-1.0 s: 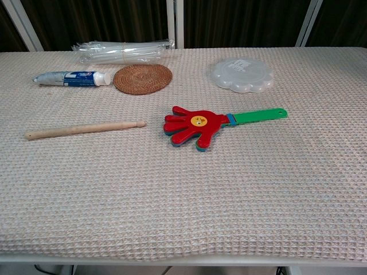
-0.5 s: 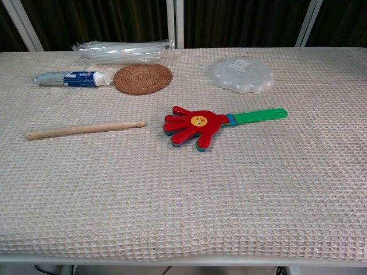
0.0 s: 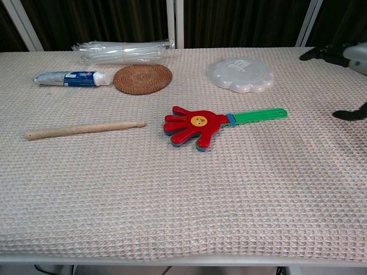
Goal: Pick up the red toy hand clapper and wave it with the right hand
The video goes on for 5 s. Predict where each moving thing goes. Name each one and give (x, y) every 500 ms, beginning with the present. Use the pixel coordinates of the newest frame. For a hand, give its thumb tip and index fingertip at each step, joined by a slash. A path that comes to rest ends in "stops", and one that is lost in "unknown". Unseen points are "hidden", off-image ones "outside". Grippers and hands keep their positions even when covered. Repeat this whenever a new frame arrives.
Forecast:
red toy hand clapper: (216, 123) (216, 123) (216, 123) (216, 123) (214, 121) (209, 114) (211, 105) (209, 77) hidden (230, 54) (228, 72)
robot hand: (334, 114)/(300, 58) (257, 119)/(232, 81) (231, 129)/(215, 104) (223, 129)/(215, 113) (220, 125)/(215, 112) (218, 117)/(212, 105) (218, 109)/(215, 97) (218, 85)/(220, 72) (247, 20)/(246, 12) (239, 62)/(239, 46) (242, 73)/(239, 58)

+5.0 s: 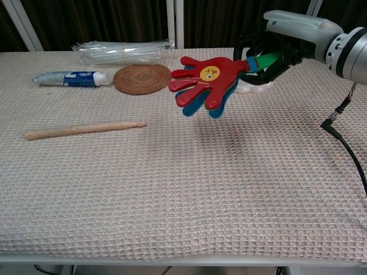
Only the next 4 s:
red toy hand clapper: (228, 72) hidden (242, 30) (253, 52) hidden hidden (247, 58) (239, 70) (234, 104)
robot hand: (240, 77)/(237, 61) (270, 13)/(273, 4) (258, 29)/(260, 15) (264, 56)/(260, 40) (283, 17)/(283, 13) outside (257, 62)/(256, 47) (248, 76)/(248, 61) (245, 107)/(236, 78)

